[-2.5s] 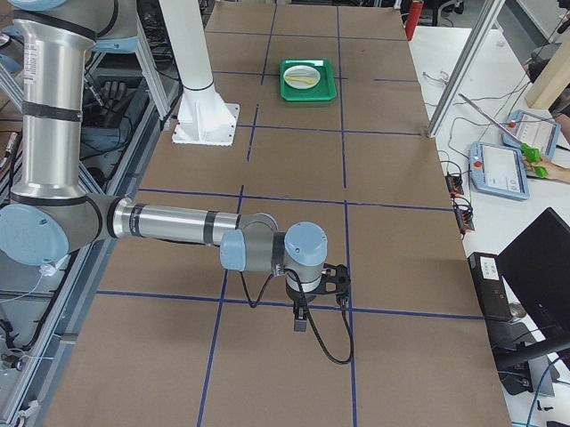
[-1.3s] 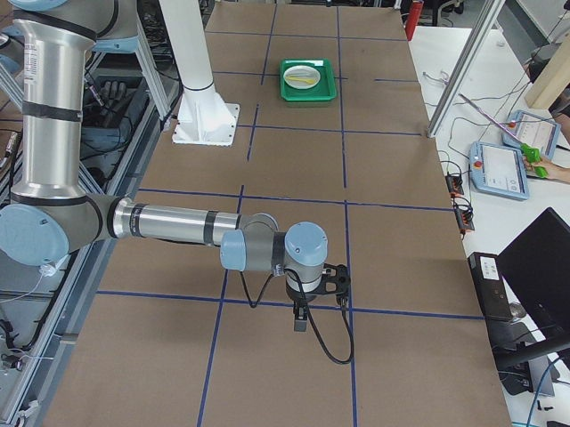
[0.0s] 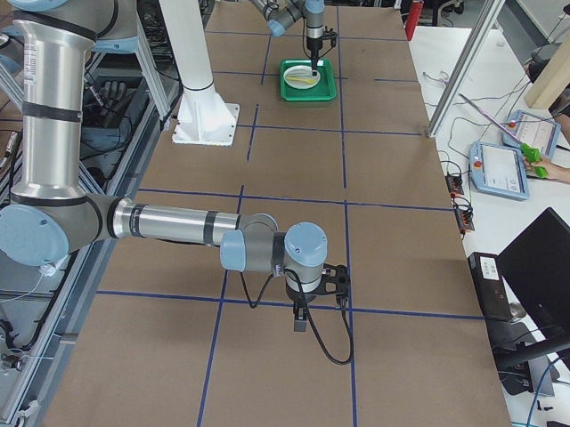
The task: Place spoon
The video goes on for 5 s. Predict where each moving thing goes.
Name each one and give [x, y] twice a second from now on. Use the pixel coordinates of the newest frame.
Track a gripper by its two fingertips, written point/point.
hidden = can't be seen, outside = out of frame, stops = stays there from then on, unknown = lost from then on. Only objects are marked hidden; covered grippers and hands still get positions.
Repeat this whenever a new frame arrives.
yellow plastic spoon: [302, 79] [302, 79] [302, 79] [302, 79] [302, 79] [302, 79] [302, 76] [301, 73] [306, 77] [311, 82] [312, 86]
right gripper: [314, 76]/[314, 72] [311, 79]/[311, 75] [307, 81]/[307, 77] [304, 83]/[304, 79] [303, 83]/[303, 80] [303, 83]/[303, 81] [302, 80]/[302, 78] [302, 76]/[302, 74] [307, 79]/[307, 77] [312, 83]/[312, 81] [313, 87]/[313, 85]

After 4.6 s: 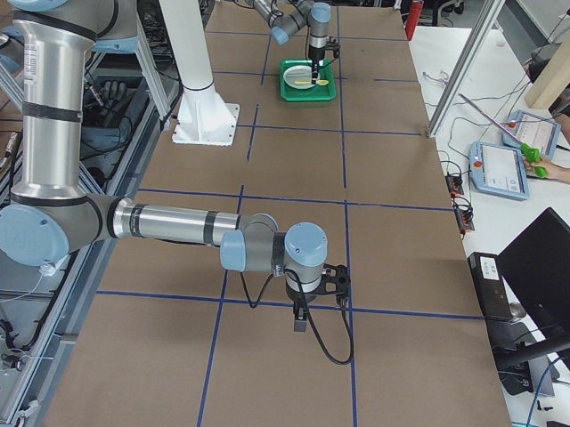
right gripper: [313, 84]/[313, 82] [312, 89]/[312, 87] [311, 90]/[311, 87] [312, 86]/[312, 82] [327, 62]/[327, 59] outside outside outside outside outside outside

